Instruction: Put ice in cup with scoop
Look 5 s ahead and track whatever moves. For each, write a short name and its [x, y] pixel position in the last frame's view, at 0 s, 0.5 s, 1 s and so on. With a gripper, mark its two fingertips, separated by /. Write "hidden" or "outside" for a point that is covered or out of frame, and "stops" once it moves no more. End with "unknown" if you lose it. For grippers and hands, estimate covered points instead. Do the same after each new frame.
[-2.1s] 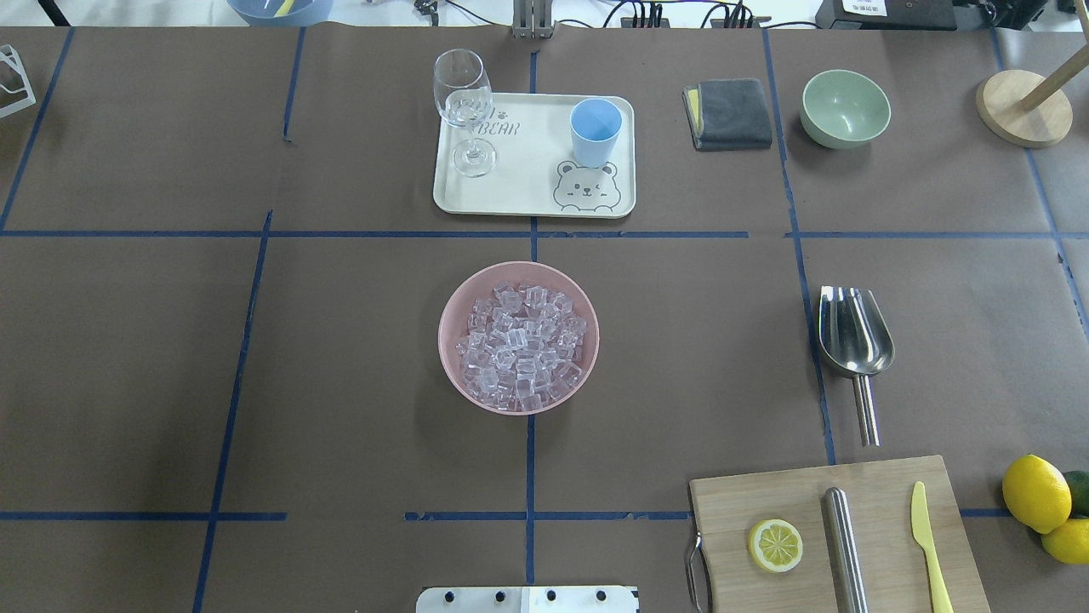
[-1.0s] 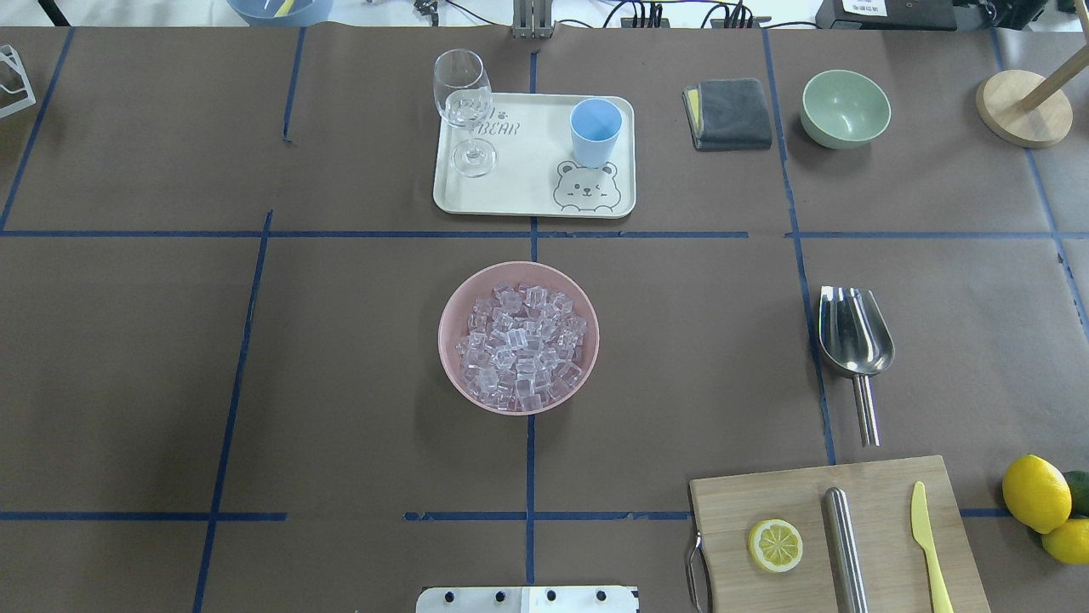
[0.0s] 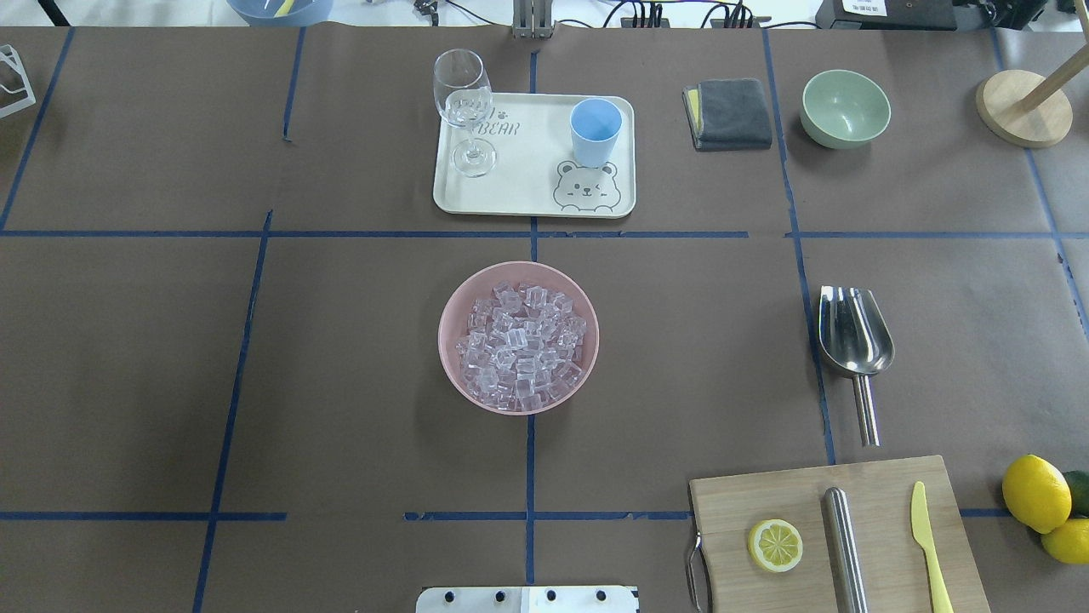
robot's left gripper: outside outside outside outside/[31, 180] [235, 212]/[242, 268] [363, 275]/[364, 334] [403, 292]/[404, 352] [408, 295]/[410, 354] stops
robot's right gripper: outside outside outside outside outside [1064, 233]/outside [979, 254]/[1043, 244] [897, 320]/[963, 320] [857, 390]/[923, 392] [851, 418]/[903, 417] [849, 430]/[889, 429]

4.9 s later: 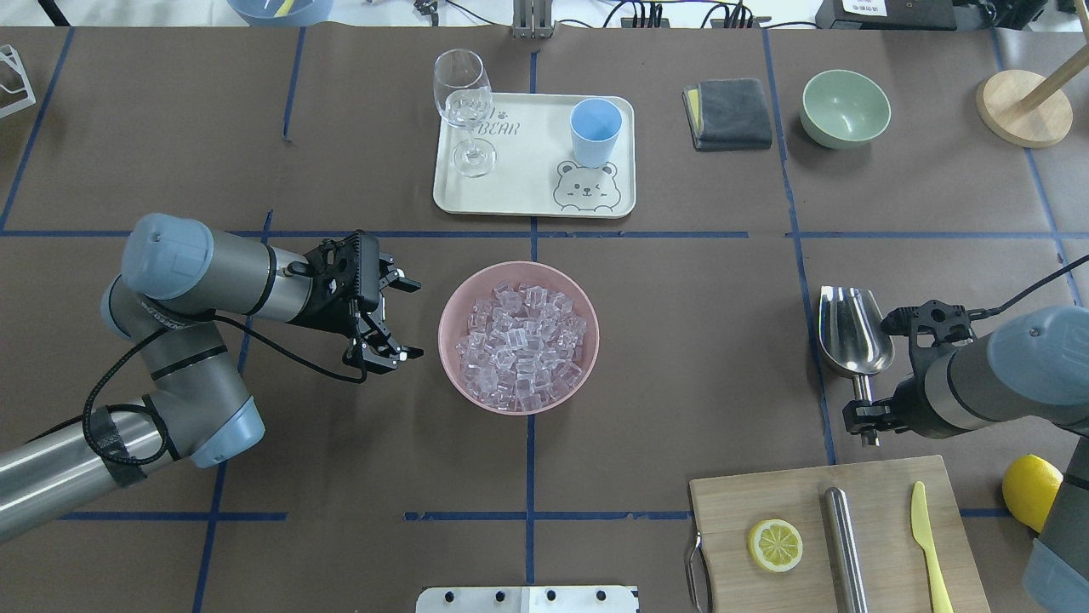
metal scoop: [856, 349] [851, 349] [841, 338] [811, 325] [765, 316] [700, 316] [638, 320] [615, 343] [598, 358] [579, 359] [560, 354]
robot's left gripper: [414, 295]/[415, 355] [414, 295]/[415, 356] [414, 296]/[415, 357] [414, 296]/[415, 357] [423, 311]/[422, 372] [431, 325]/[431, 384] stops
robot's right gripper: [849, 428]/[893, 426] [852, 436]/[878, 434] [848, 428]/[863, 427] [845, 408]/[858, 402] [832, 399]/[843, 388] [758, 394]/[770, 382] [714, 406]/[727, 392] [700, 412]/[712, 397] [695, 410]/[704, 393] [688, 418]/[696, 401] [659, 407]/[668, 390]

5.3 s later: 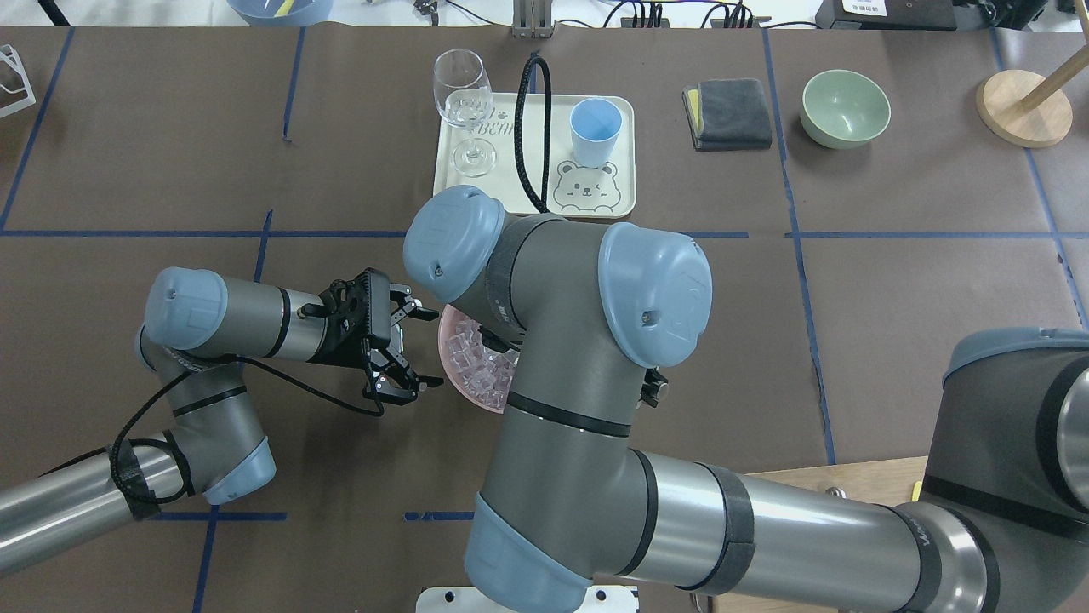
metal scoop: [548, 351] [536, 351] [524, 351] [526, 356] [527, 362] [544, 330] [576, 266] [608, 201] [658, 144] [672, 137] [666, 124]
robot's right gripper: [650, 402]/[658, 385] [639, 400]/[647, 384] [628, 408]/[635, 392] [616, 409]/[623, 394] [623, 410]/[631, 395] [634, 406]/[642, 390] [645, 361]/[654, 346] [688, 287]/[700, 274] [726, 220]/[738, 209] [746, 200]/[757, 189] [751, 184]/[761, 171]

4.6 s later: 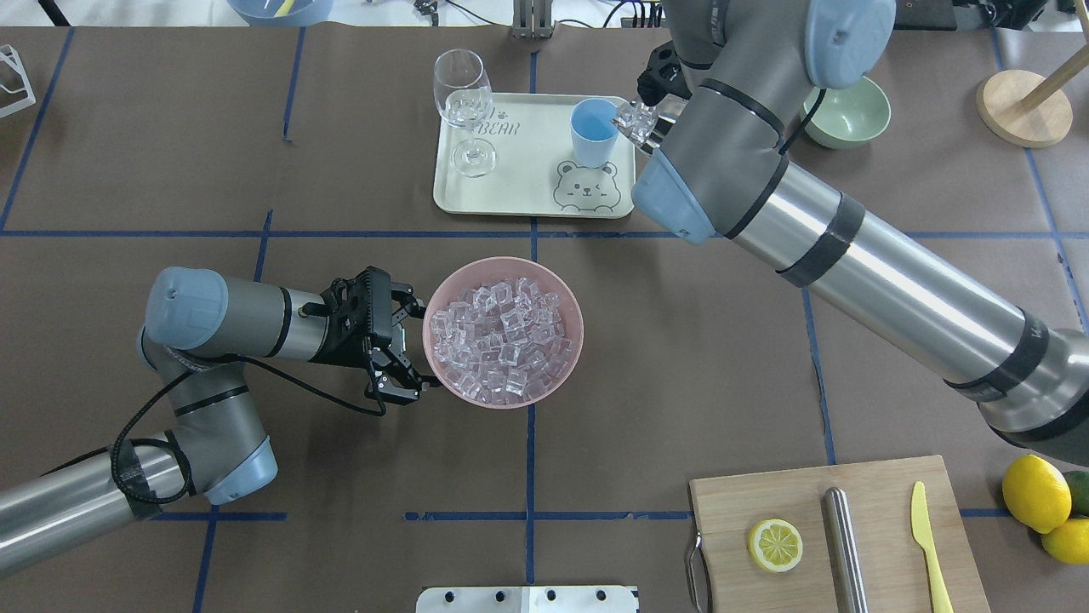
metal scoop: [674, 136] [664, 122] [678, 106] [707, 91] [735, 75] [791, 89] [846, 144] [870, 223] [883, 287] [878, 323] [867, 336]
robot's right gripper: [746, 197]/[756, 185] [754, 182]/[763, 169] [756, 178]/[765, 165] [758, 164]/[769, 152] [763, 133]/[778, 125] [819, 168]/[836, 163] [889, 264]/[909, 263] [887, 342]/[906, 342] [888, 387]/[906, 388] [884, 424]/[900, 424] [871, 428]/[896, 426]

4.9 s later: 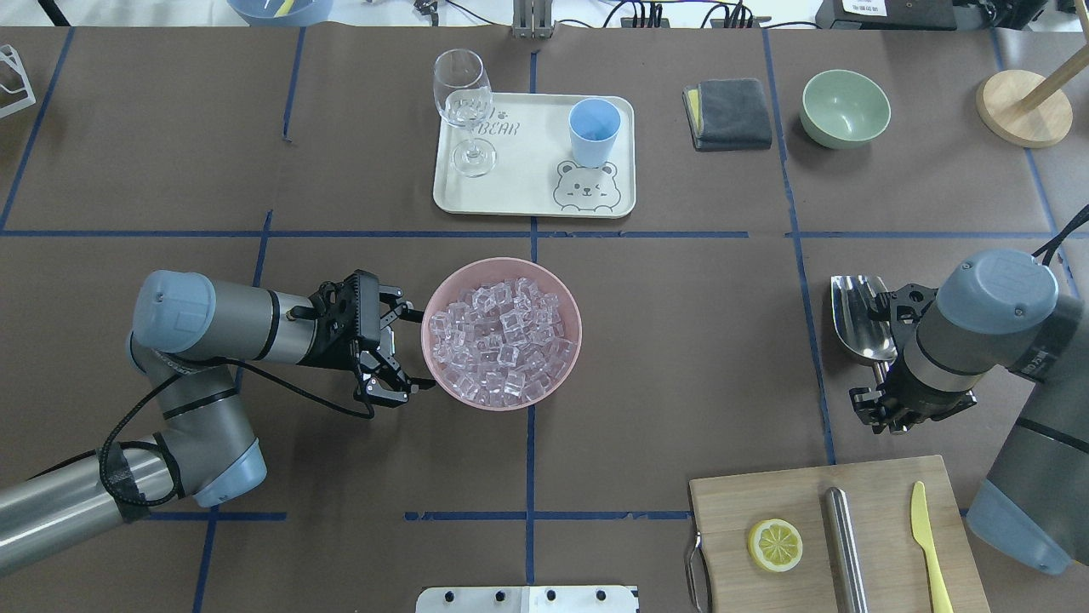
robot's left gripper: [424, 325]/[428, 385] [424, 325]/[428, 385] [423, 324]/[427, 385] [415, 322]/[419, 383] [375, 293]/[383, 352] [288, 244]/[304, 297] [101, 153]/[140, 192] outside outside outside outside
robot's right gripper: [876, 428]/[893, 427] [843, 414]/[911, 410] [898, 322]/[968, 313] [1082, 276]/outside outside outside outside outside stops

